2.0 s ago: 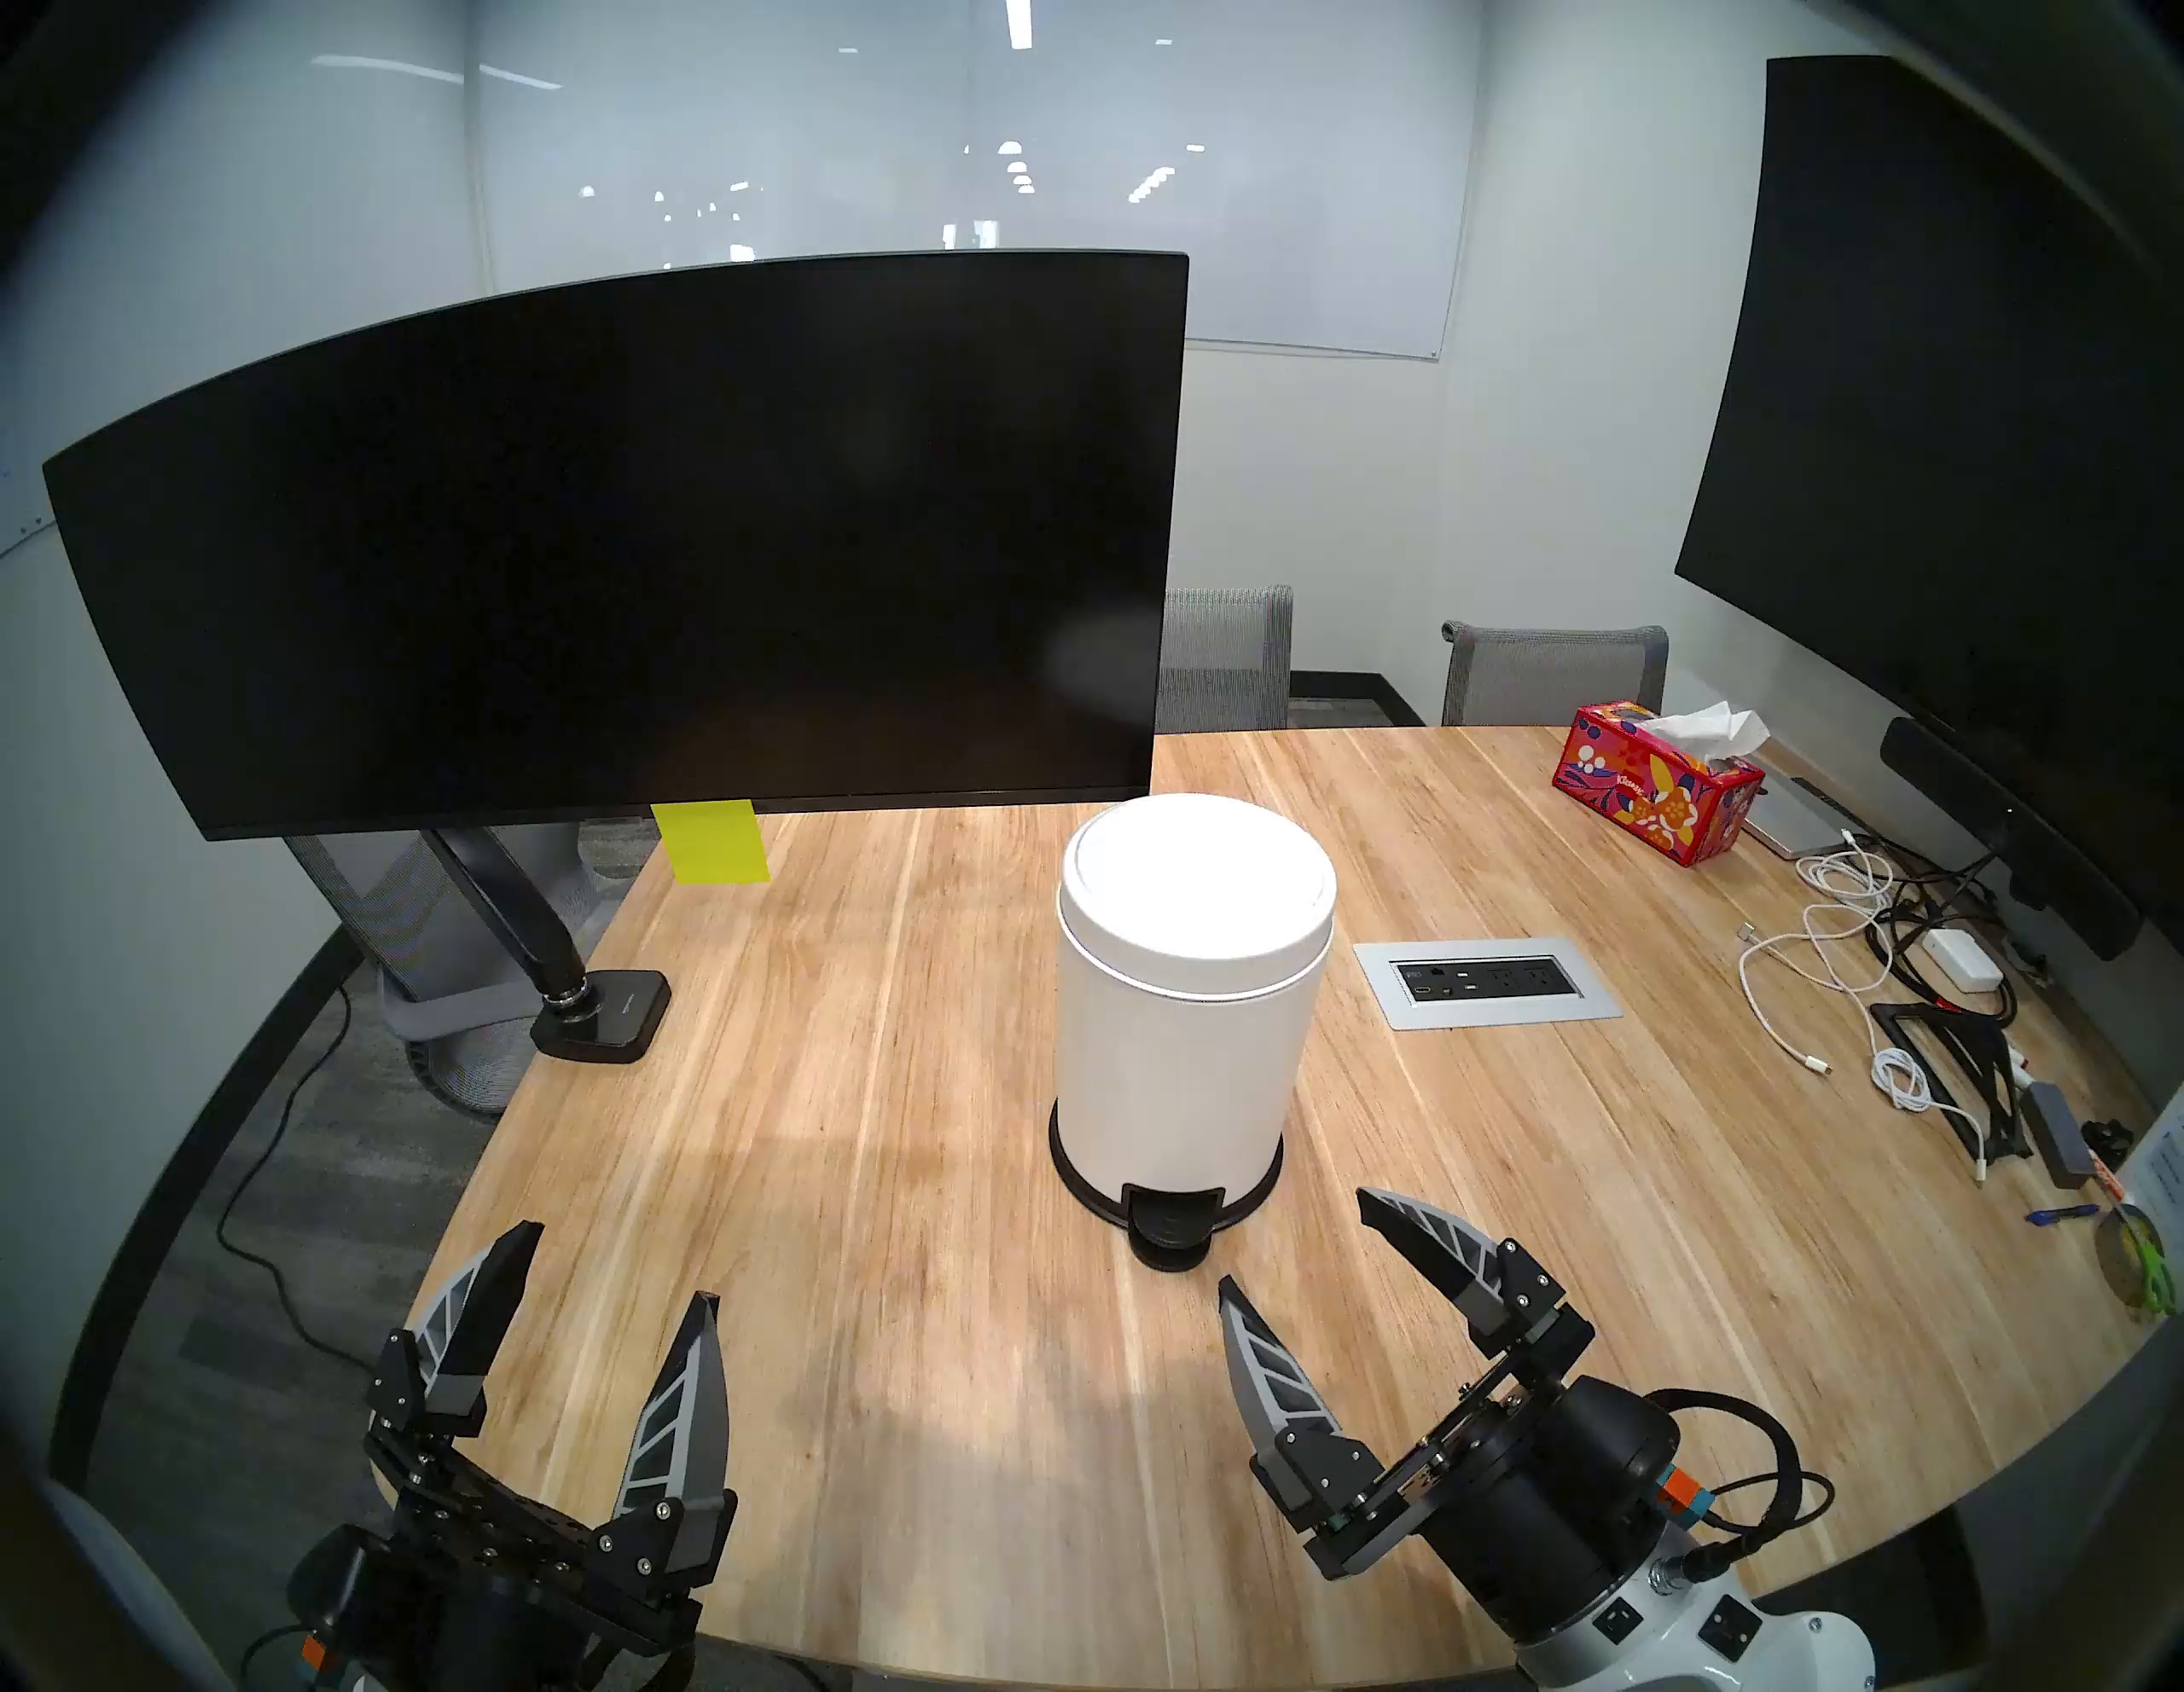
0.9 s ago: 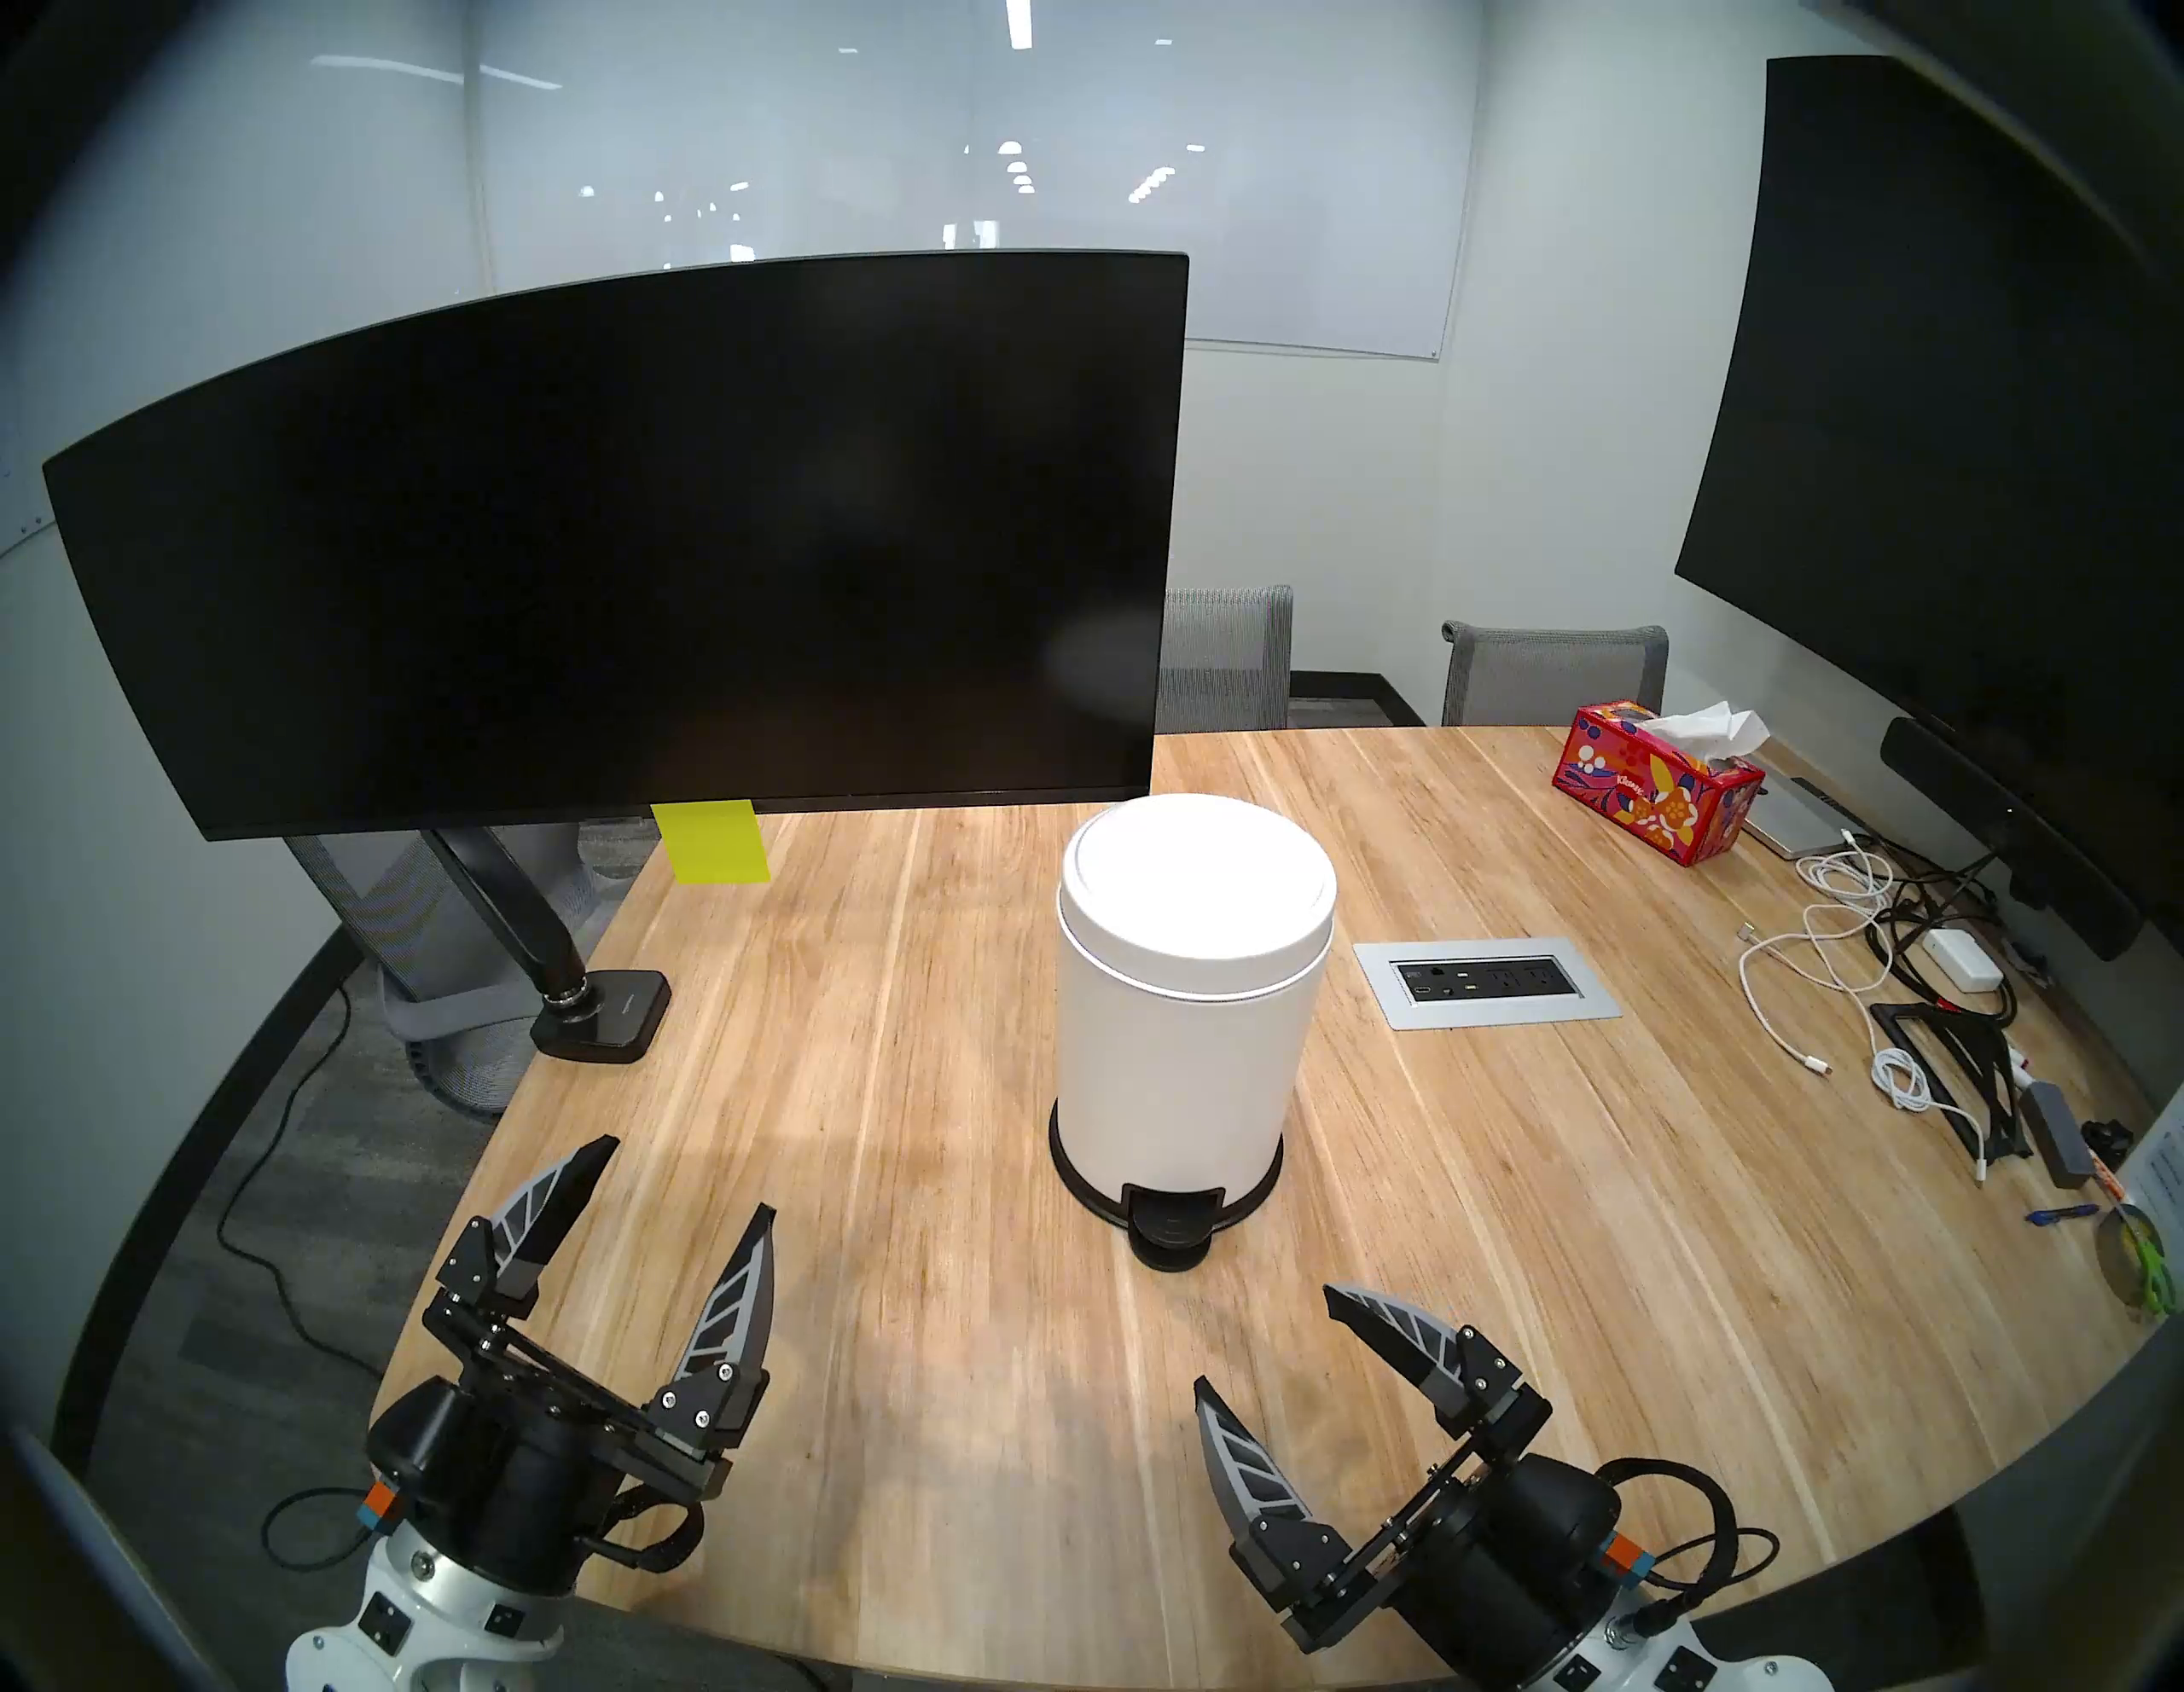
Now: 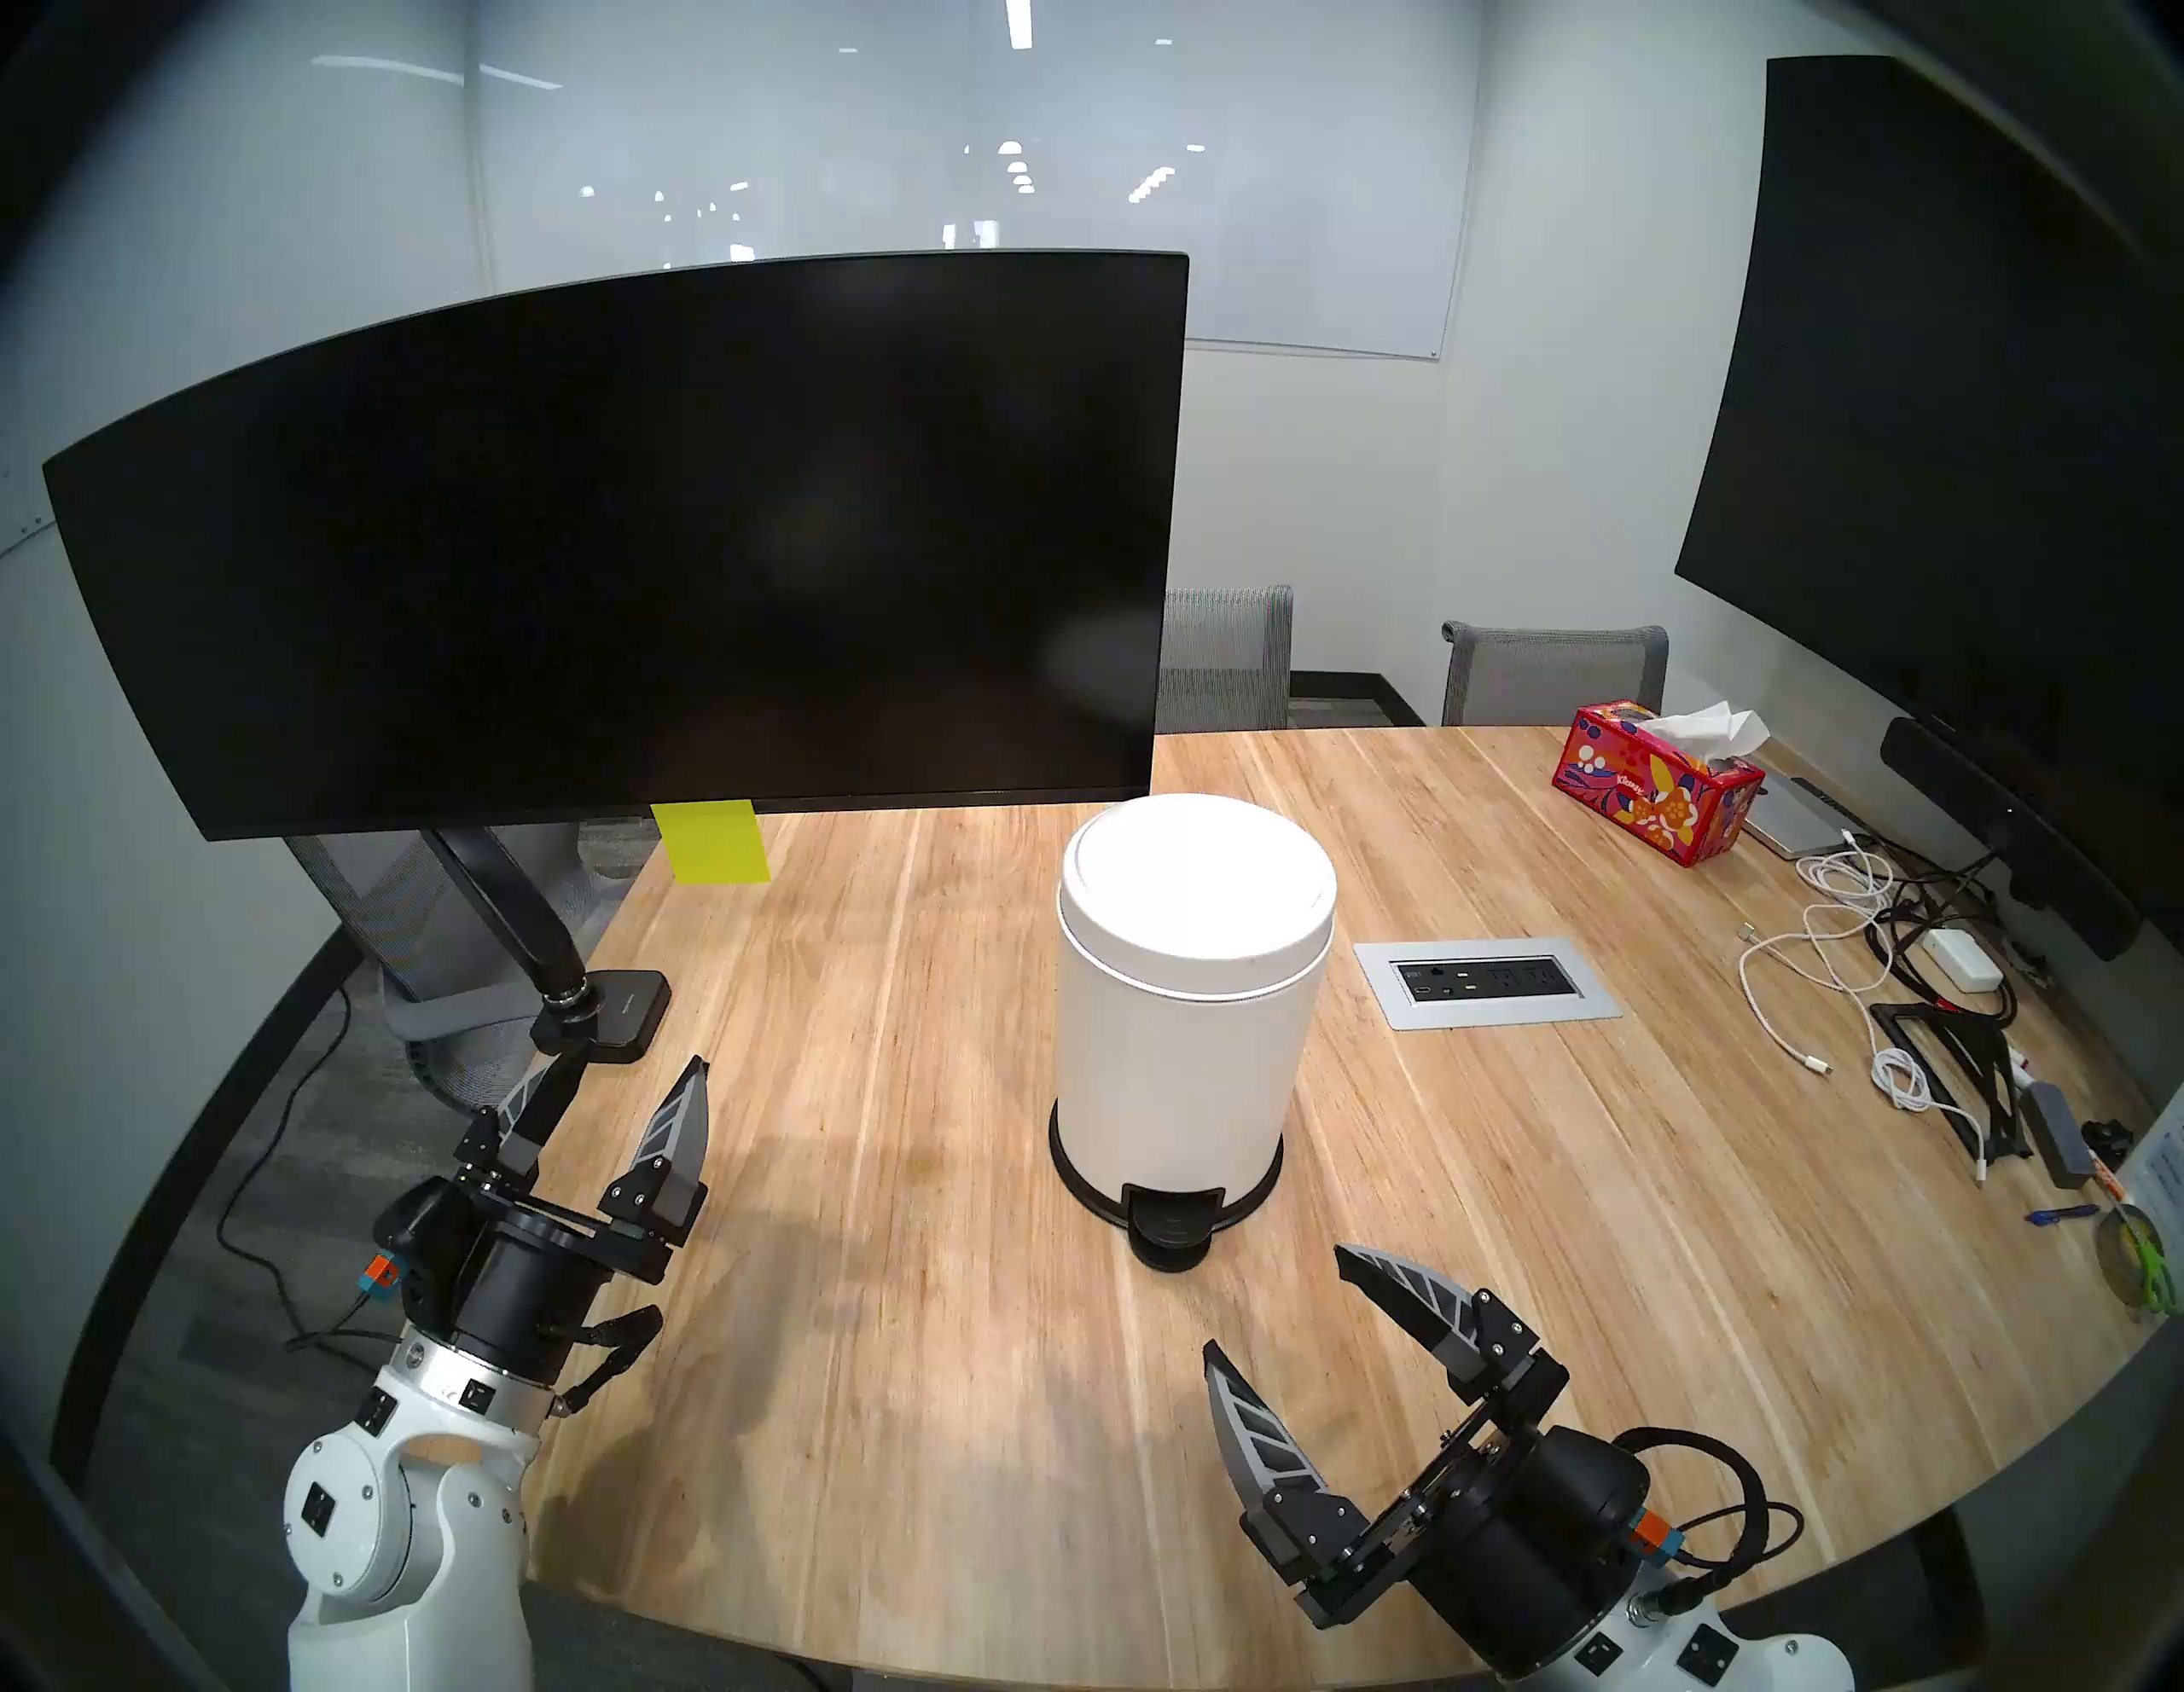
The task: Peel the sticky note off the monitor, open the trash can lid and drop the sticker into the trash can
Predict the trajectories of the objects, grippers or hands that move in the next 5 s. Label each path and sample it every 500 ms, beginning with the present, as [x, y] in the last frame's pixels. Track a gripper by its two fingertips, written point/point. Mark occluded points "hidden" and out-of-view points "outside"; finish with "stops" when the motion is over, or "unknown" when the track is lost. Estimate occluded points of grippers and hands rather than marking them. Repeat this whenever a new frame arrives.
robot's left gripper: [595, 1037]/[697, 1055] [590, 989]/[678, 997] [607, 923]/[685, 933] [620, 879]/[694, 889] [654, 861]/[725, 872] [658, 848]/[726, 859] [674, 822]/[739, 839] [663, 833]/[724, 854] [689, 851]/[740, 874] [707, 865]/[719, 871] [703, 865]/[705, 866]
robot's right gripper: [1333, 1246]/[1214, 1344] [1350, 1250]/[1230, 1349] [1365, 1247]/[1245, 1347] [1377, 1237]/[1255, 1338] [1382, 1225]/[1258, 1326] [1394, 1221]/[1267, 1321] [1400, 1220]/[1272, 1318] [1397, 1215]/[1269, 1315] [1417, 1206]/[1290, 1306] stops

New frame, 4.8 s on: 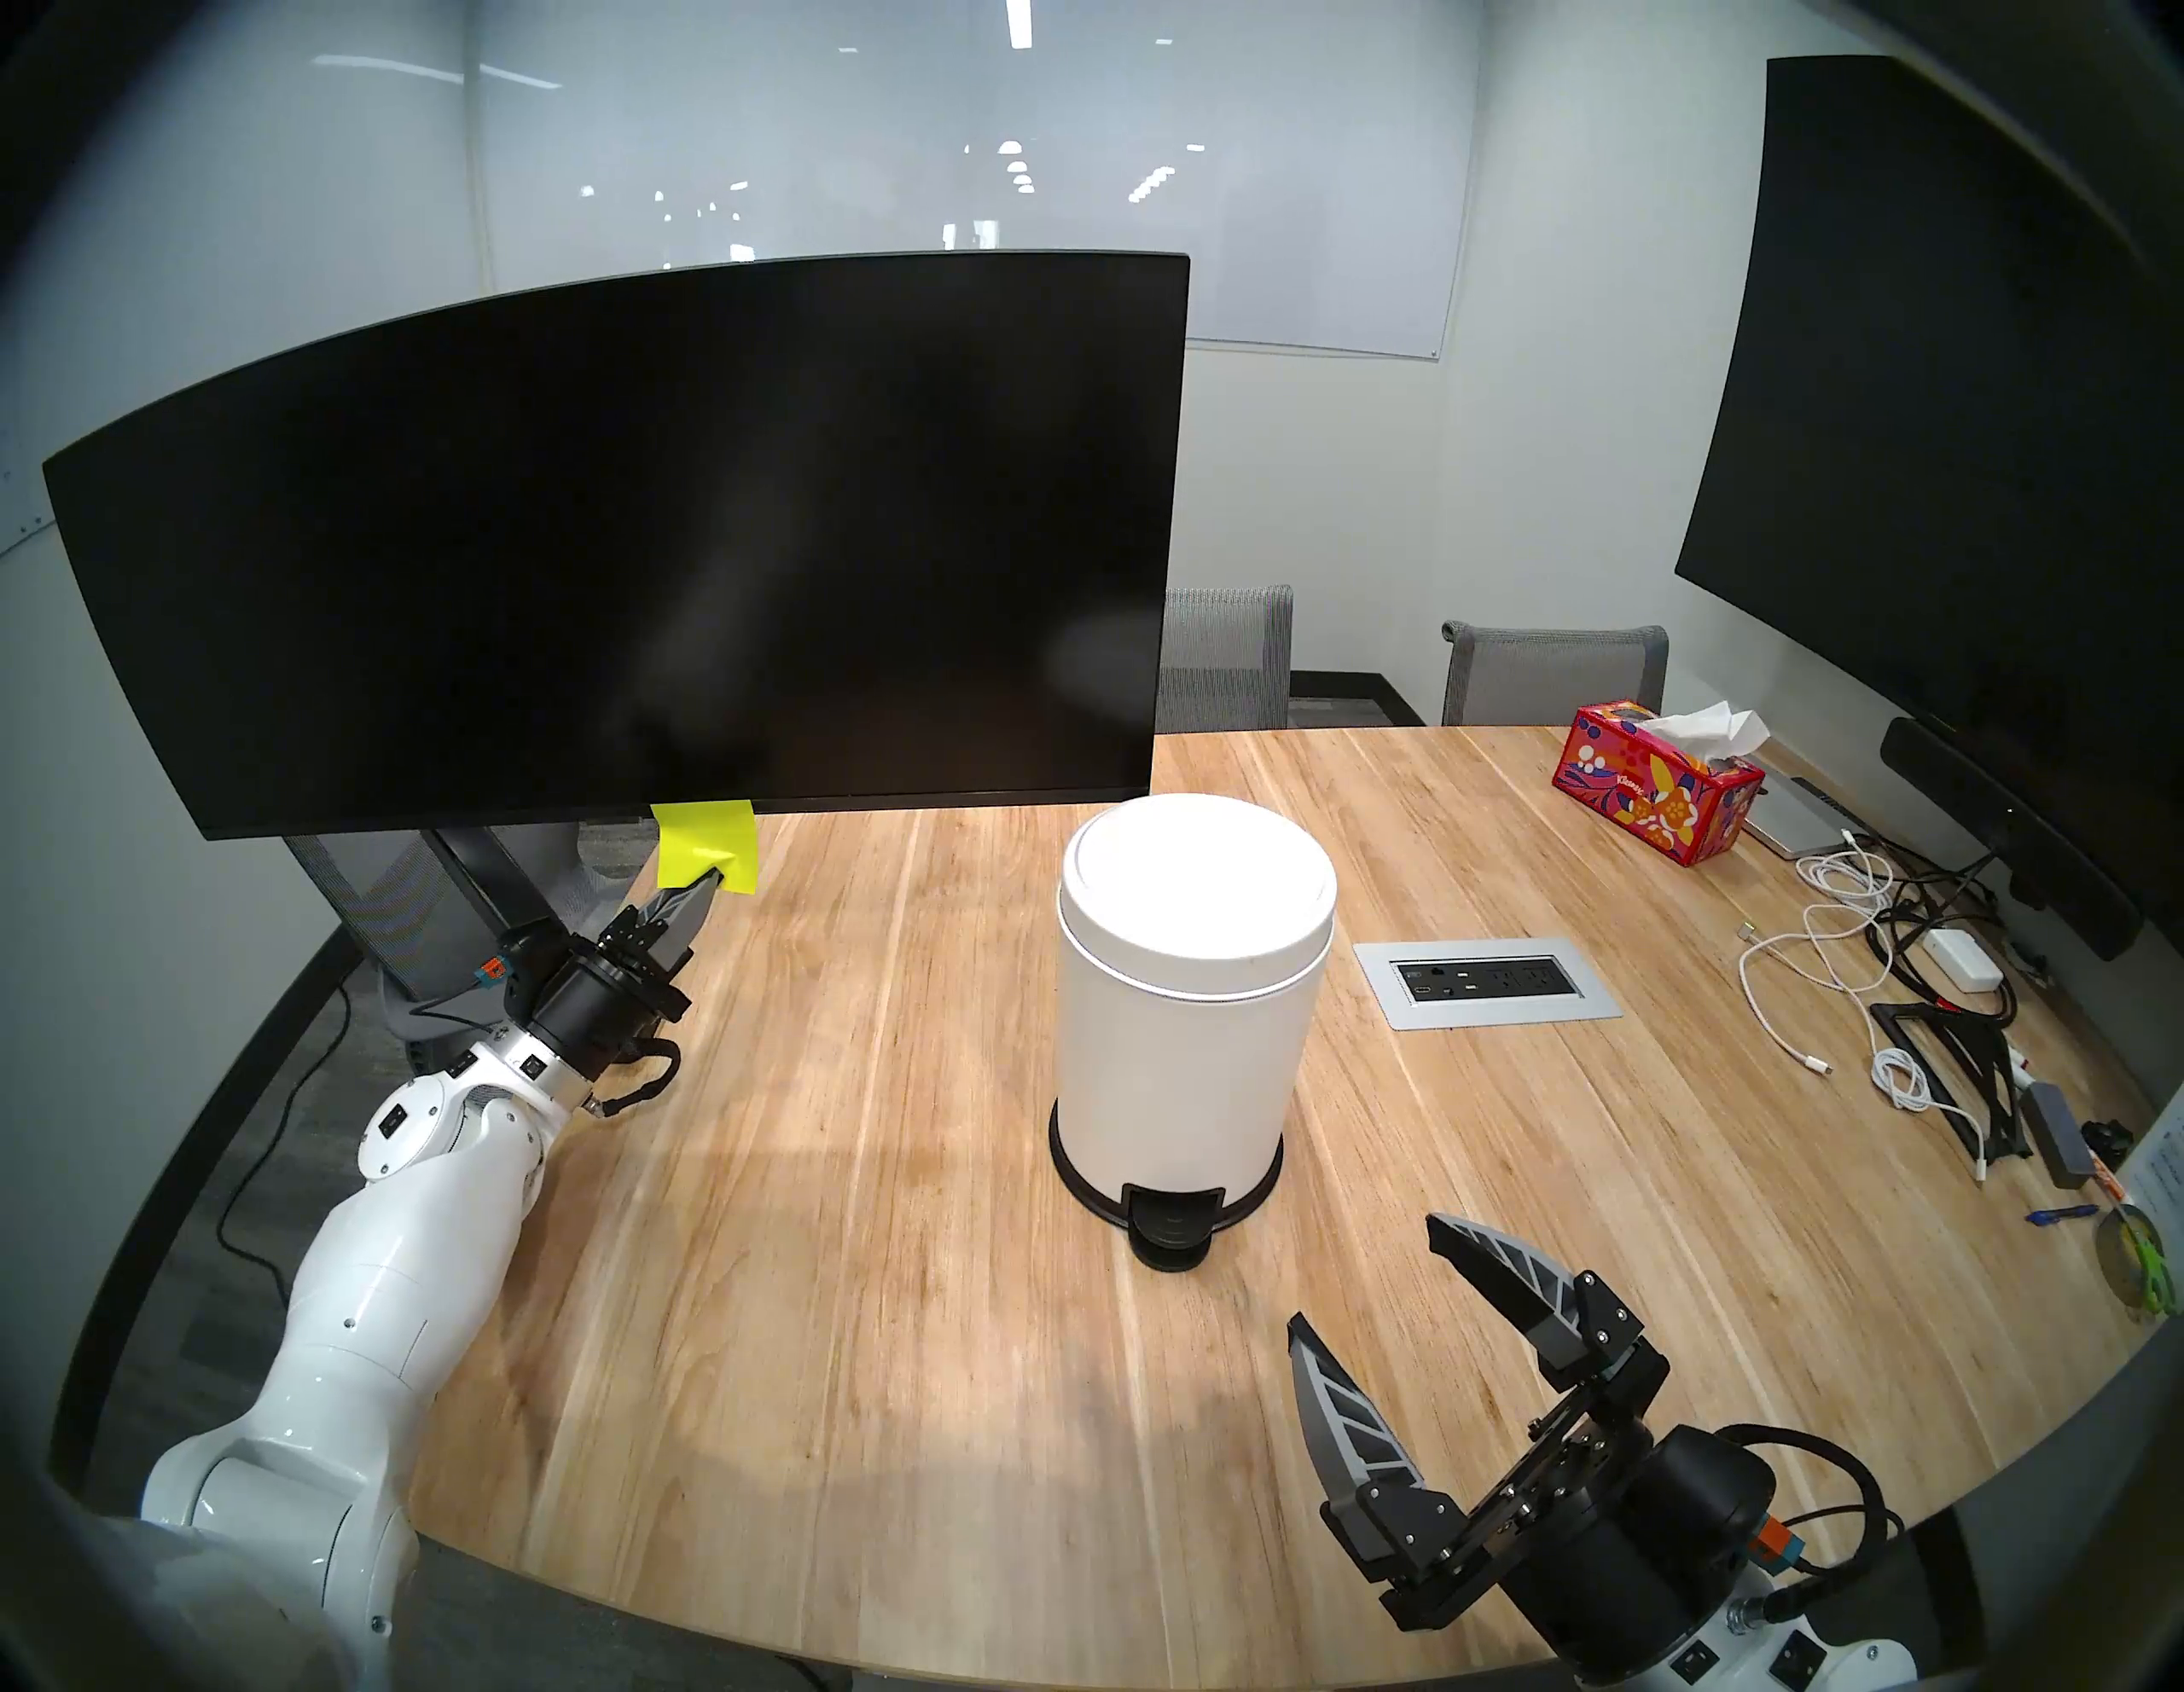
yellow sticky note: [706, 846] [703, 849] [724, 914] [737, 976] [725, 1029] [724, 1055] [745, 1047] [755, 1036] [762, 1028] [820, 1017] [861, 1000]
white trash can lid: [1198, 884] [1198, 884] [1198, 884] [1198, 884] [1198, 884] [1198, 884] [1198, 884] [1198, 884] [1198, 884] [1198, 884] [1202, 771]
robot's left gripper: [707, 866]/[718, 870] [699, 878]/[702, 879] [755, 960]/[757, 962] [736, 1019]/[737, 1023] [728, 1072]/[730, 1076] [717, 1106]/[718, 1112] [743, 1103]/[745, 1108] [744, 1097]/[747, 1101] [751, 1089]/[754, 1093] [812, 1076]/[815, 1080] [850, 1057]/[853, 1061]
robot's right gripper: [1423, 1216]/[1297, 1317] [1419, 1208]/[1291, 1309] [1404, 1208]/[1282, 1304] [1312, 1298]/[1308, 1301] [1268, 1327]/[1264, 1330] [1240, 1288]/[1236, 1291] [1210, 1231]/[1207, 1233] [1172, 1217]/[1169, 1220] stops

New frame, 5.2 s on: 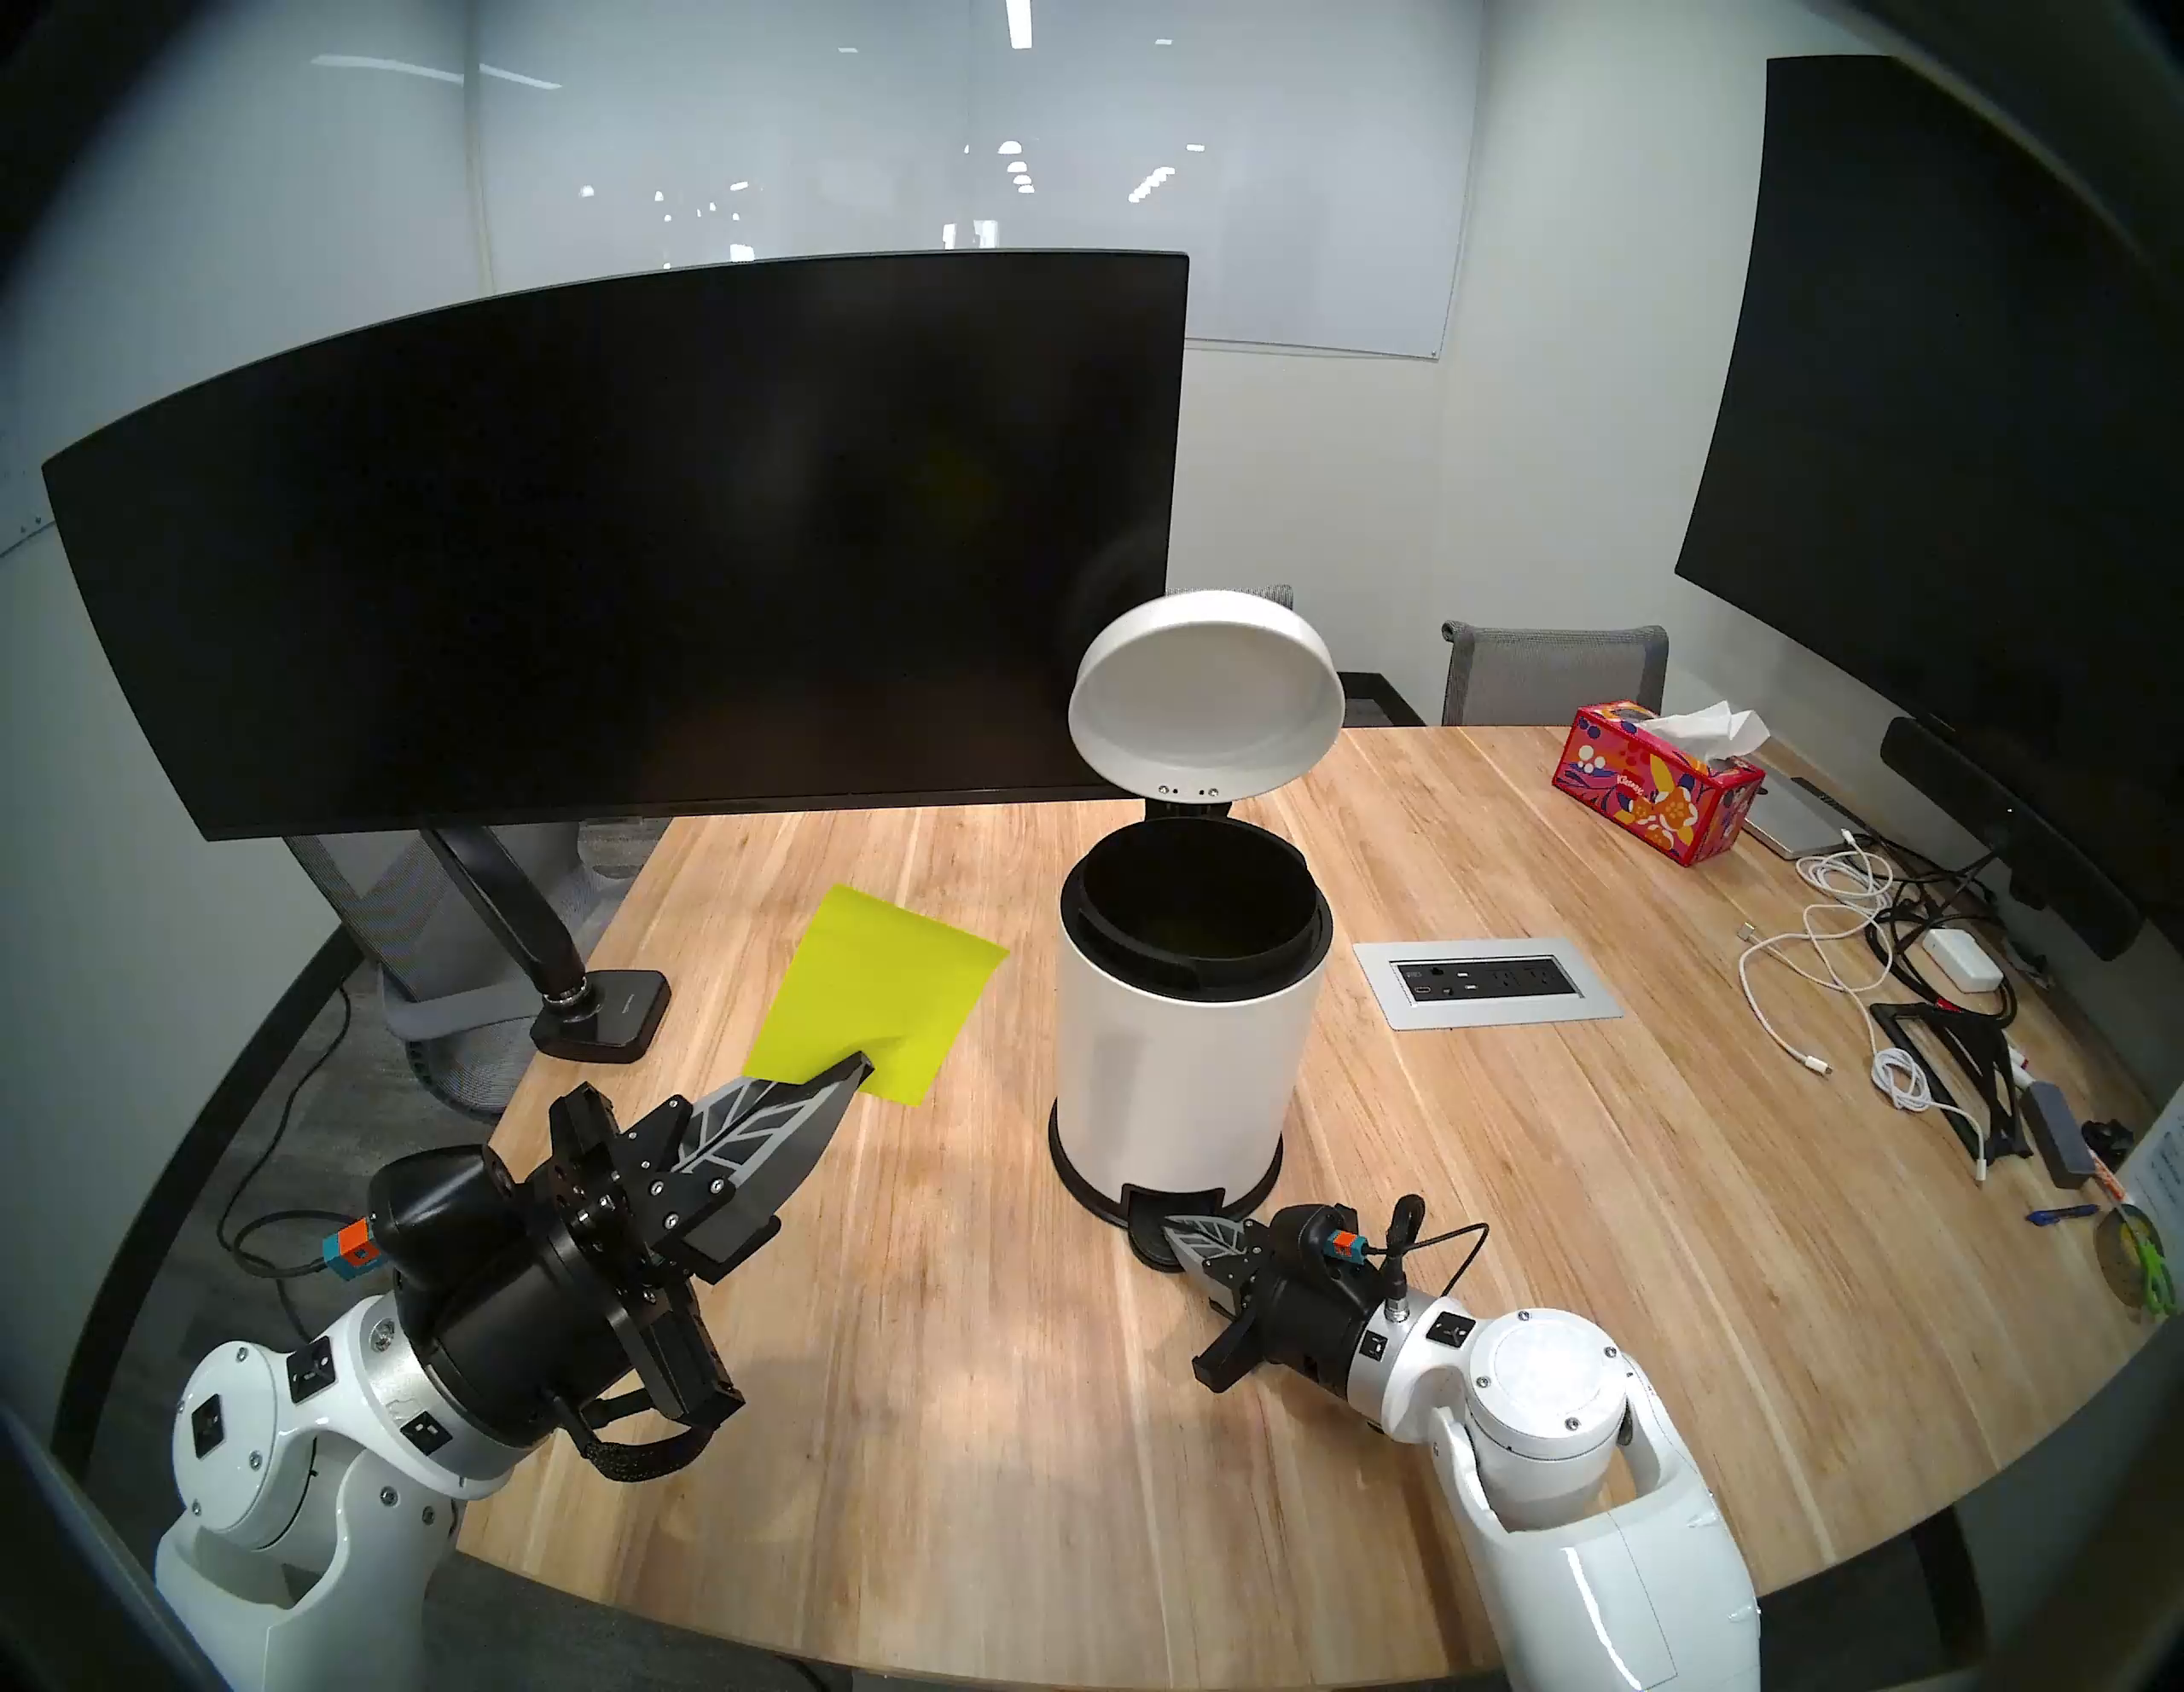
yellow sticky note: [874, 993] [921, 1017] [994, 1003] [1064, 958] [1111, 893] [1150, 842] [1173, 837] [1160, 871] hidden hidden hidden
robot's left gripper: [858, 1053]/[861, 1058] [908, 1073]/[911, 1078] [960, 1033]/[963, 1036] [1043, 997]/[1046, 1000] [1084, 921]/[1088, 924] [1129, 865]/[1132, 869] [1151, 875]/[1154, 878] [1152, 854]/[1155, 857] [1131, 818]/[1208, 901] [1090, 767]/[1180, 853] [1019, 747]/[1123, 843]

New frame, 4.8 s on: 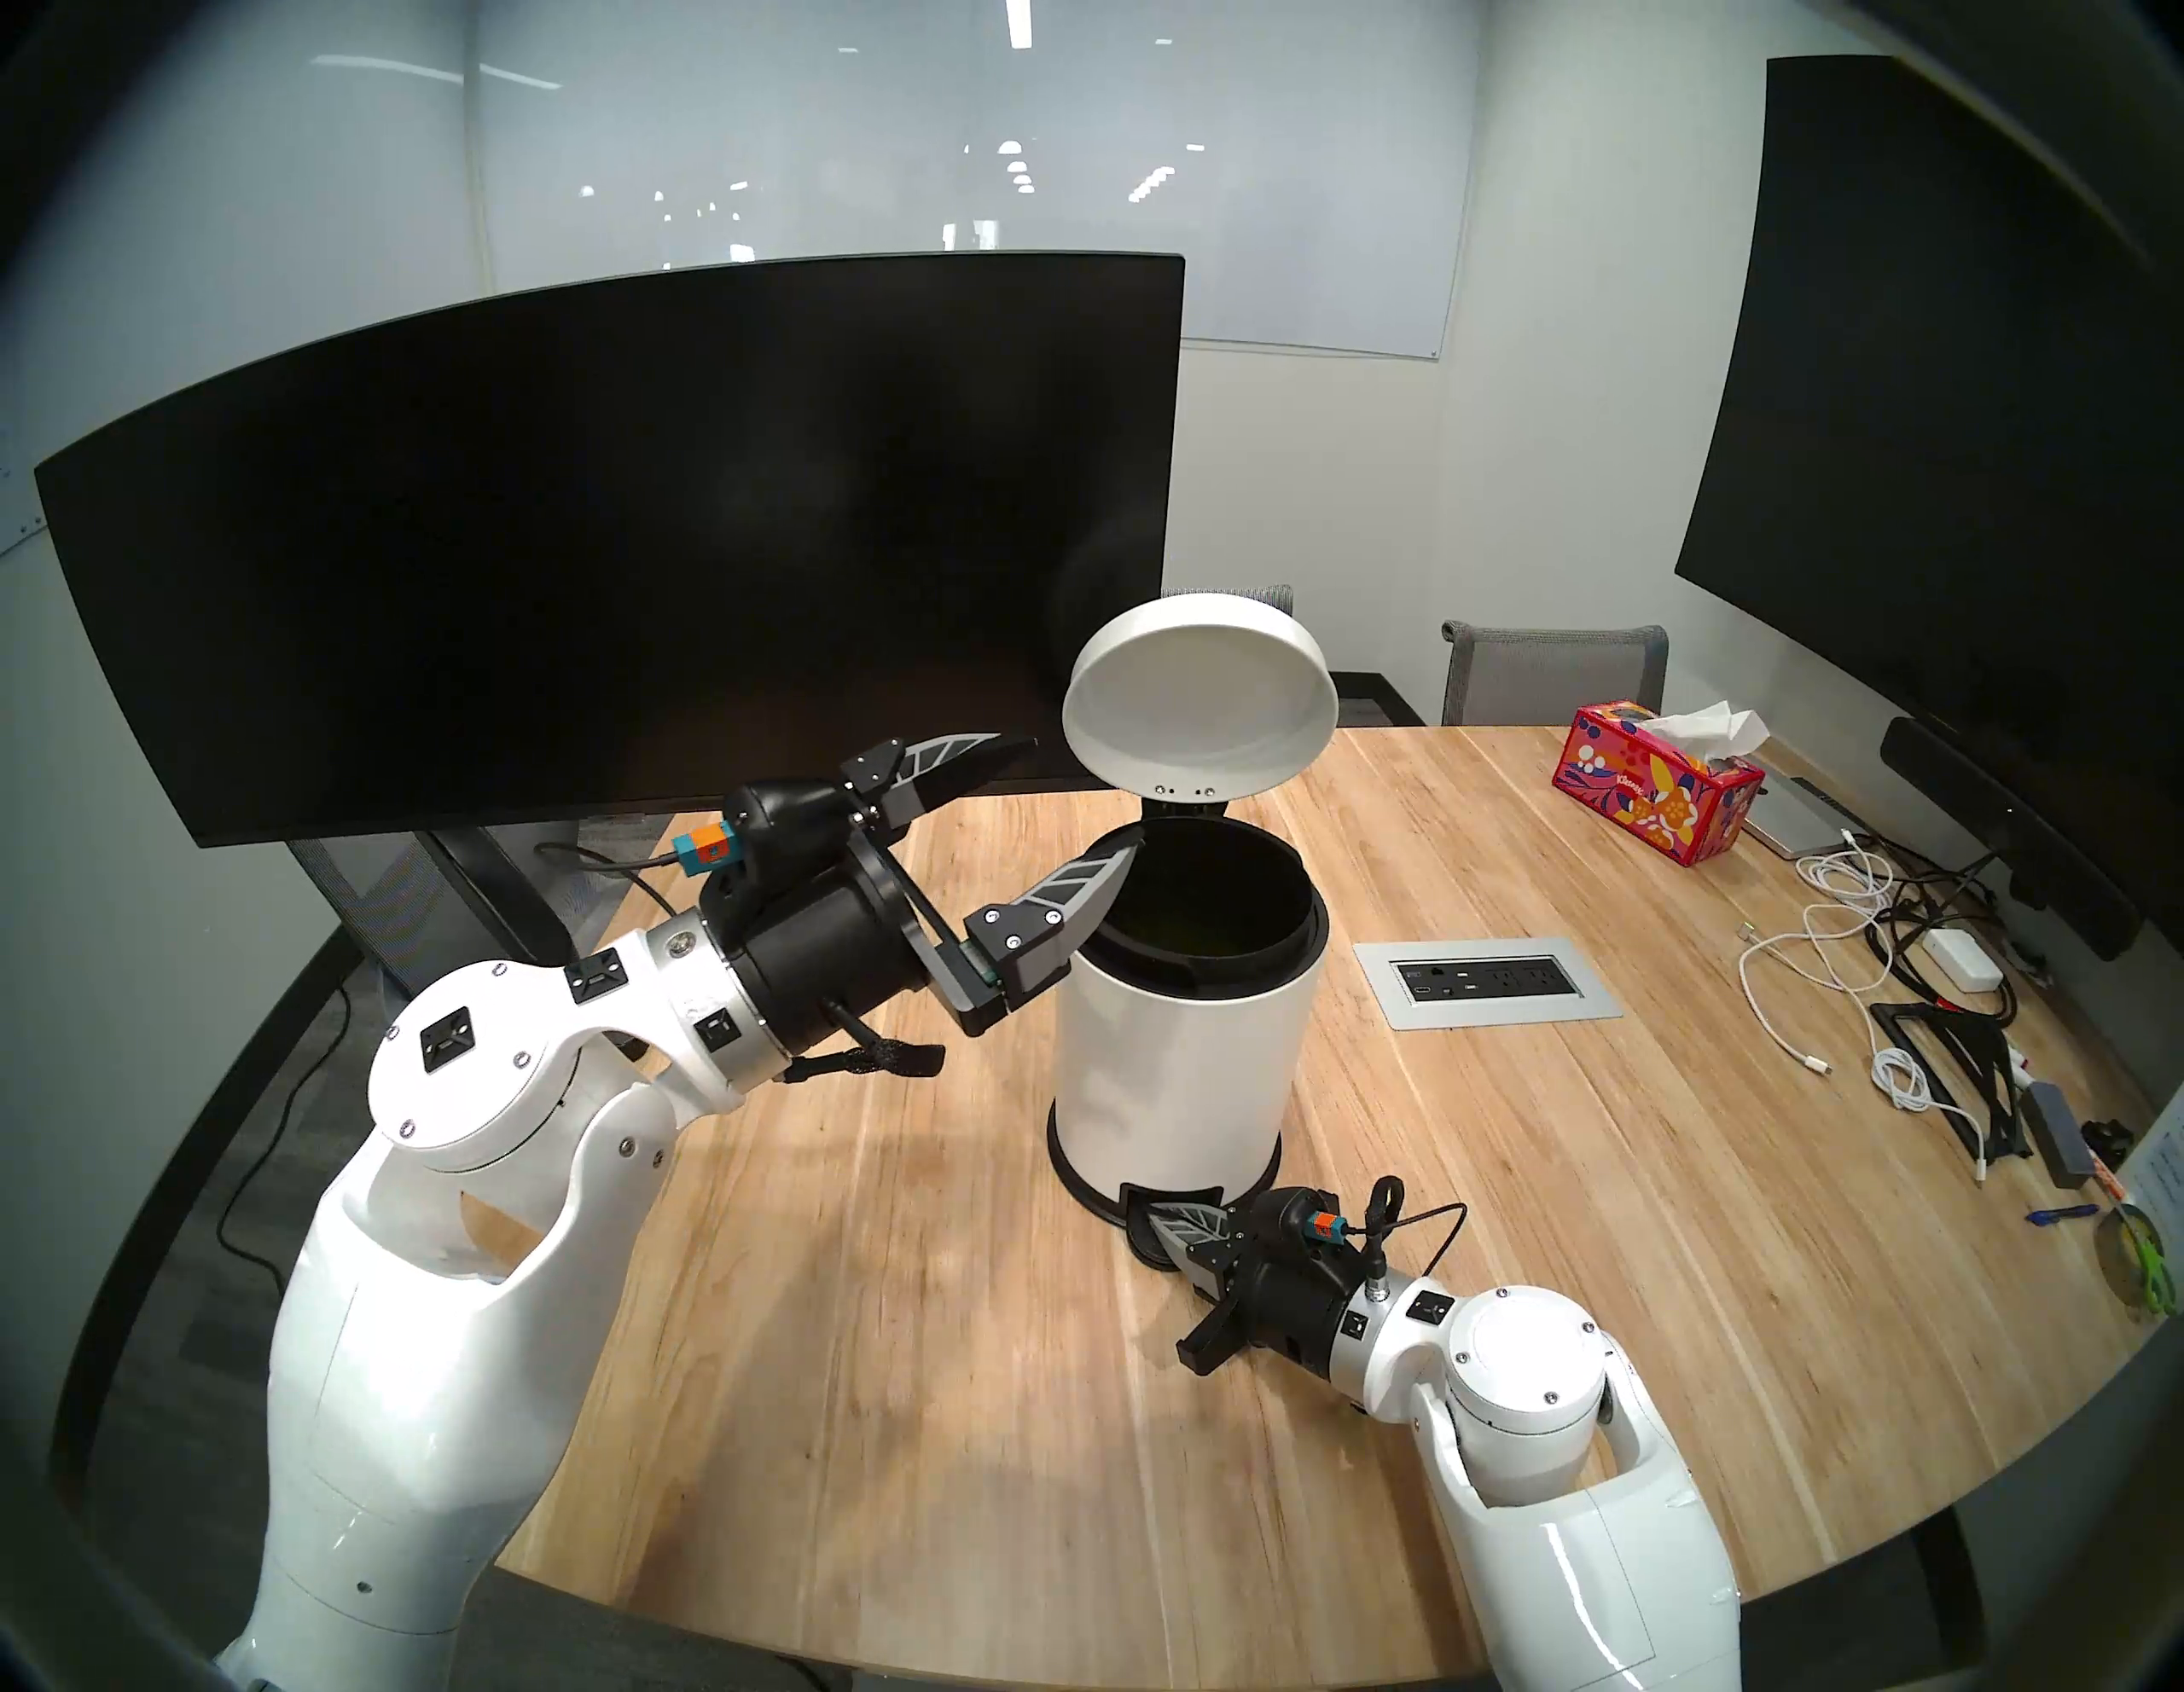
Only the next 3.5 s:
white trash can lid: [1201, 696] [1201, 702] [1201, 741] [1201, 764] [1201, 792] [1199, 820] [1197, 847] [1195, 875]
robot's left gripper: [1034, 737]/[1133, 828] [992, 783]/[1098, 883] [870, 816]/[985, 906] [773, 900]/[891, 976] [689, 1019]/[811, 1079] [623, 1122]/[758, 1175] [579, 1193]/[737, 1249] [543, 1243]/[717, 1299]
robot's right gripper: [1151, 1214]/[1148, 1217] [1139, 1232]/[1136, 1235] [1121, 1259]/[1119, 1262] [1158, 1247]/[1155, 1251] [1252, 1202]/[1248, 1206] [1341, 1188]/[1337, 1191] [1441, 1172]/[1310, 1264] [1498, 1186]/[1348, 1282]

